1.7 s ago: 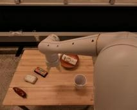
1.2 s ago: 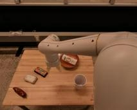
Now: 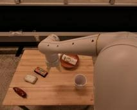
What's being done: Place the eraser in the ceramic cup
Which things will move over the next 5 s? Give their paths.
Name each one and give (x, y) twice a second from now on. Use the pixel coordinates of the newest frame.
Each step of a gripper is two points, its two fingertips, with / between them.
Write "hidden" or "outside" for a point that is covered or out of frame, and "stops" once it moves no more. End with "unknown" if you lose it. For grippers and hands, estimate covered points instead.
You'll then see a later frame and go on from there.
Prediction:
robot's right gripper: (48, 72)/(61, 71) (48, 72)/(61, 71) (46, 70)/(58, 67) (38, 69)/(49, 63) (37, 72)/(47, 66) (36, 73)/(45, 67) (35, 74)/(44, 68) (34, 74)/(43, 67) (34, 73)/(43, 67) (35, 74)/(43, 68) (38, 71)/(41, 69)

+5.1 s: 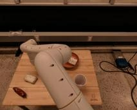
black eraser with red label: hidden hidden hidden (48, 63) (56, 65) (61, 65) (65, 66) (70, 68) (74, 71) (77, 73) (79, 74)
robot's right gripper: (39, 70)/(41, 69) (40, 65)/(40, 65) (39, 59)/(39, 59) (45, 60)/(46, 60) (54, 61)/(55, 60) (59, 60)/(60, 60) (64, 61)/(65, 61) (70, 63)/(71, 63) (73, 66)/(74, 66) (76, 68)/(77, 68) (77, 69)/(80, 68)

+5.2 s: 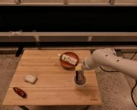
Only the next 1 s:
black eraser with red label: (79, 74) (81, 74) (81, 77)
robot's right gripper: (76, 69)/(82, 69) (73, 69)/(87, 68) (73, 69)/(87, 68)

